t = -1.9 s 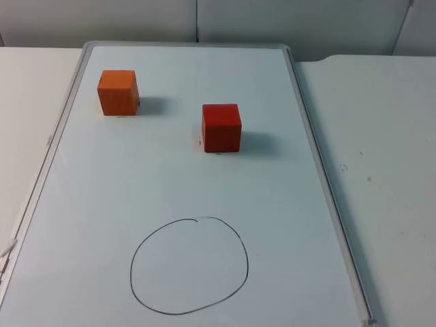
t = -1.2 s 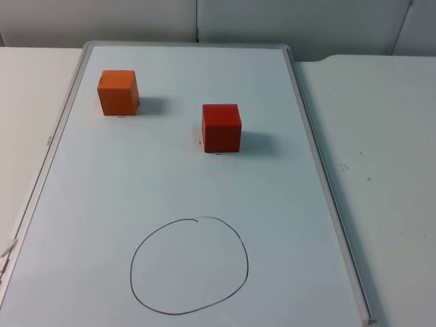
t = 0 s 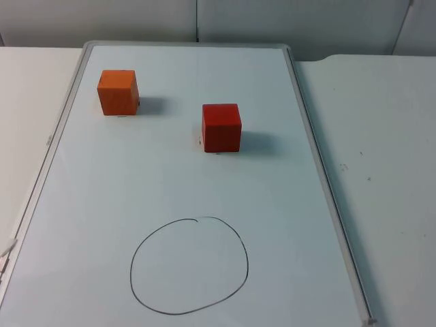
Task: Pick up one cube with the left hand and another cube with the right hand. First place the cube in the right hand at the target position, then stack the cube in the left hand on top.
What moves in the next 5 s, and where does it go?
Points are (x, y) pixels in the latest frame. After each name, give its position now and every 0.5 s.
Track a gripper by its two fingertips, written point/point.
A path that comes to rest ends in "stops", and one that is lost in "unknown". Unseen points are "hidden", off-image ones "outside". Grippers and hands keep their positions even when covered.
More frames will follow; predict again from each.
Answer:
orange cube: (119, 93) (119, 93) (119, 93) (119, 93) (119, 93) (110, 53) hidden hidden hidden hidden hidden
robot's left gripper: outside outside (82, 66)/(135, 67) (90, 89)/(140, 90) (110, 97)/(158, 100) (113, 91)/(140, 93) outside outside stops

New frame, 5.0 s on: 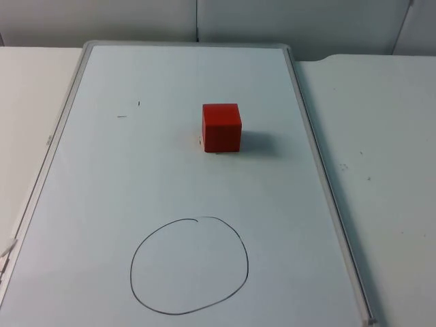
red cube: (221, 128) (221, 128) (221, 128) (223, 123) (228, 104) hidden hidden hidden hidden (249, 255) (222, 258)
robot's right gripper: outside (179, 83)/(241, 87) (191, 119)/(248, 120) (199, 126)/(230, 125) (211, 63)/(244, 58) outside outside outside (301, 223)/(334, 188) (228, 271)/(260, 240) (181, 267)/(211, 237)

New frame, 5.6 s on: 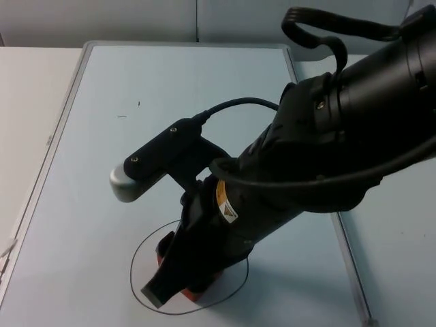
orange cube: hidden hidden hidden hidden hidden hidden hidden (137, 127) (157, 171) (174, 206) (182, 216)
robot's left gripper: outside outside outside outside outside outside outside (34, 68)/(75, 74) (163, 161)/(200, 177) (167, 198)/(202, 215) (192, 215)/(227, 236)
robot's right gripper: (167, 278)/(196, 249) (166, 277)/(196, 248) (169, 273)/(199, 246) (164, 283)/(212, 239) (158, 34)/(232, 4) outside outside outside outside outside outside

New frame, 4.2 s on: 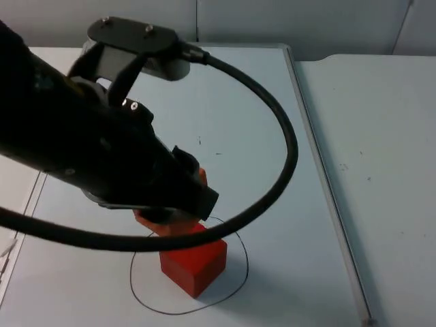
orange cube: (170, 200) (177, 210) (185, 220) (191, 228) stops
robot's left gripper: (168, 184)/(204, 201) (182, 198)/(217, 217) (191, 221)/(225, 243) (191, 219)/(225, 239) (190, 224)/(223, 245) (189, 226)/(223, 247) (199, 148)/(258, 183) outside stops

